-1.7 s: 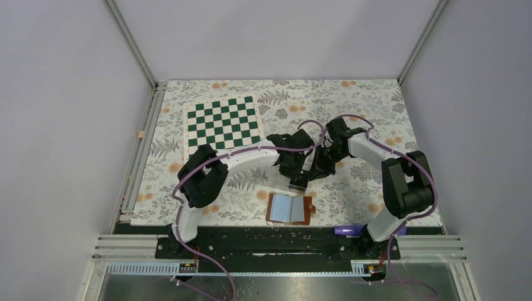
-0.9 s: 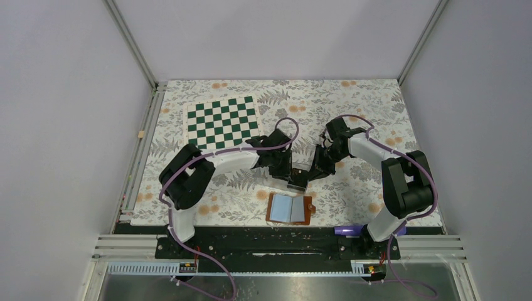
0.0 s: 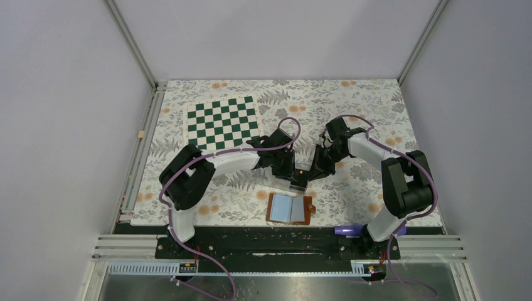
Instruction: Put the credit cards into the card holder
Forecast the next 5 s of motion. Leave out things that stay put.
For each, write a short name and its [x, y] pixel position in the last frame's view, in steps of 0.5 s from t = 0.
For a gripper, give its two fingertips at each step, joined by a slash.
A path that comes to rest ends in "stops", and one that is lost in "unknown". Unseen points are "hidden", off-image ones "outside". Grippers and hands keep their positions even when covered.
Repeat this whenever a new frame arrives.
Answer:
black credit card: [298, 179] [298, 179] [298, 179] [298, 179] [298, 179] [299, 176] [298, 169] [295, 158] stops
robot's left gripper: [293, 179]/[296, 179] [291, 182]/[295, 182] [292, 182]/[293, 182] [293, 182]/[293, 182] [293, 181]/[295, 182] [302, 177]/[305, 177] [302, 182]/[302, 182] [293, 164]/[293, 164] [293, 169]/[293, 169] [295, 165]/[296, 165] [296, 163]/[296, 163]
robot's right gripper: [307, 179]/[308, 179] [307, 179]/[308, 179] [307, 179]/[308, 179] [307, 179]/[308, 179] [307, 179]/[308, 179] [307, 179]/[308, 179] [307, 179]/[308, 180] [307, 170]/[318, 174] [297, 162]/[303, 165] [294, 160]/[295, 162] [294, 154]/[295, 156]

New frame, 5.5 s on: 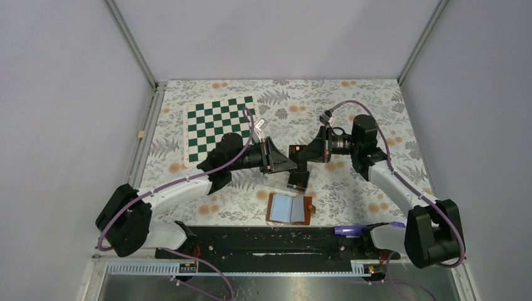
brown card holder: [290, 209] [290, 209] [290, 209] [290, 209] [290, 209] [290, 209] [290, 209] [289, 210] [285, 210] [282, 208] [279, 213]
black credit card: [298, 157] [307, 170] [307, 184] [308, 185] [303, 189] [294, 197] [297, 199] [296, 201] [290, 201] [287, 198] [287, 203]
clear plastic card box: [287, 176] [287, 176] [288, 174] [293, 167] [295, 158] [293, 157] [293, 157] [292, 157] [291, 156] [288, 153] [288, 153]
stack of black credit cards: [298, 180] [298, 178] [298, 177] [304, 170] [308, 163] [307, 162] [307, 162] [306, 162] [305, 161] [302, 159] [301, 159]
robot's left gripper: [294, 166]/[297, 165] [266, 199]/[272, 198] [276, 201]/[281, 201] [289, 188]/[294, 188] [294, 176]/[300, 175] [264, 193]/[269, 192] [271, 196]/[273, 195] [273, 196]/[273, 196] [266, 195]/[266, 195] [261, 196]/[261, 196] [261, 196]/[261, 196]
robot's right gripper: [296, 156]/[296, 156] [306, 169]/[306, 169] [307, 184]/[307, 184] [308, 182]/[308, 182] [304, 187]/[304, 187] [290, 197]/[290, 197] [297, 196]/[297, 196] [296, 200]/[296, 200] [290, 198]/[290, 198] [287, 196]/[287, 196] [285, 202]/[285, 202]

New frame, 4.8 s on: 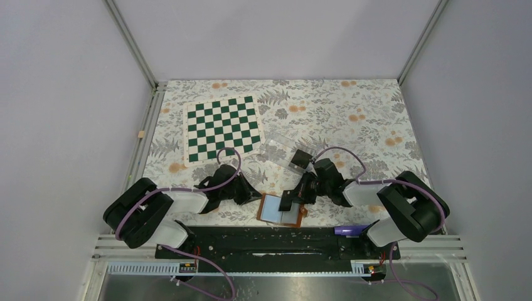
brown card holder: [280, 210] [278, 216] [279, 217] [284, 216] [289, 215] [288, 210] [287, 210] [291, 208] stops
robot's left gripper: [261, 196]/[261, 196] [257, 196]/[261, 194] [262, 204]/[267, 202] [266, 213]/[268, 212] [270, 210]/[271, 210] [270, 203]/[270, 203] [270, 202]/[271, 202] [273, 200]/[273, 200] stops
robot's right gripper: [286, 199]/[286, 199] [286, 205]/[286, 205] [285, 205]/[285, 205] [285, 205]/[285, 205] [287, 205]/[287, 205] [288, 207]/[288, 207] [286, 208]/[286, 208] [286, 208]/[298, 211] [286, 208]/[296, 210] [283, 210]/[293, 211] [281, 204]/[293, 205]

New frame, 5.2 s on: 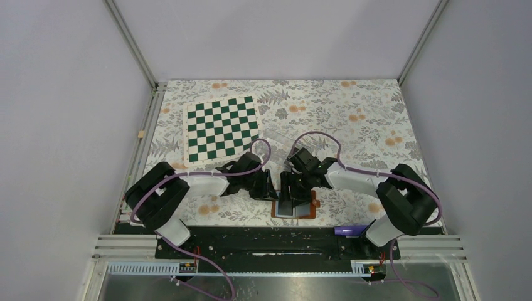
robot's left gripper: [274, 199]/[277, 198] [269, 186]/[273, 186] [286, 146]/[291, 146] [288, 149]/[293, 149] [287, 155]/[289, 155] [287, 155]/[289, 155] [281, 153]/[285, 153] [282, 152]/[292, 152] [284, 152]/[293, 151] [291, 155]/[296, 154] [299, 159]/[303, 158]
robot's right gripper: [280, 205]/[293, 205] [289, 182]/[302, 186] [301, 153]/[313, 160] [302, 149]/[310, 154] [305, 154]/[309, 156] [305, 155]/[308, 156] [305, 155]/[308, 156] [305, 155]/[308, 156] [303, 150]/[310, 153] [304, 153]/[309, 155] [305, 156]/[307, 157]

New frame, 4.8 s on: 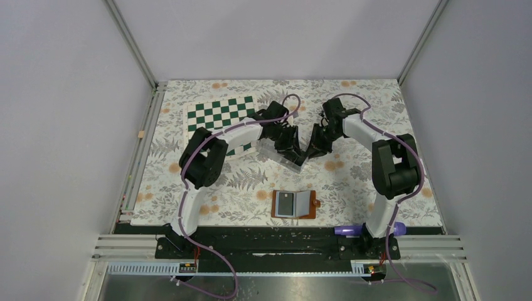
robot's left gripper: [296, 156]/[301, 156] [299, 157]/[304, 156] [277, 141]/[284, 139] [274, 149]/[282, 147] [277, 149]/[285, 148] [291, 152]/[296, 150] [293, 152]/[297, 151] [293, 154]/[296, 153] [285, 149]/[290, 149] [292, 158]/[296, 157] [294, 157]/[298, 156]
robot's right gripper: [305, 156]/[308, 157] [306, 154]/[308, 155] [296, 145]/[296, 145] [291, 151]/[291, 151] [298, 157]/[298, 157] [298, 159]/[298, 159] [296, 158]/[300, 159] [299, 156]/[304, 158] [298, 157]/[304, 159] stops

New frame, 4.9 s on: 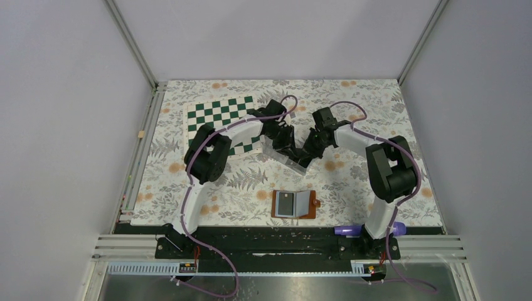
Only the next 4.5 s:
robot's right gripper: [300, 158]/[300, 158] [303, 157]/[303, 157] [307, 160]/[307, 160] [309, 155]/[317, 158] [317, 152]/[325, 155] [308, 155]/[308, 155] [310, 161]/[310, 161] stops

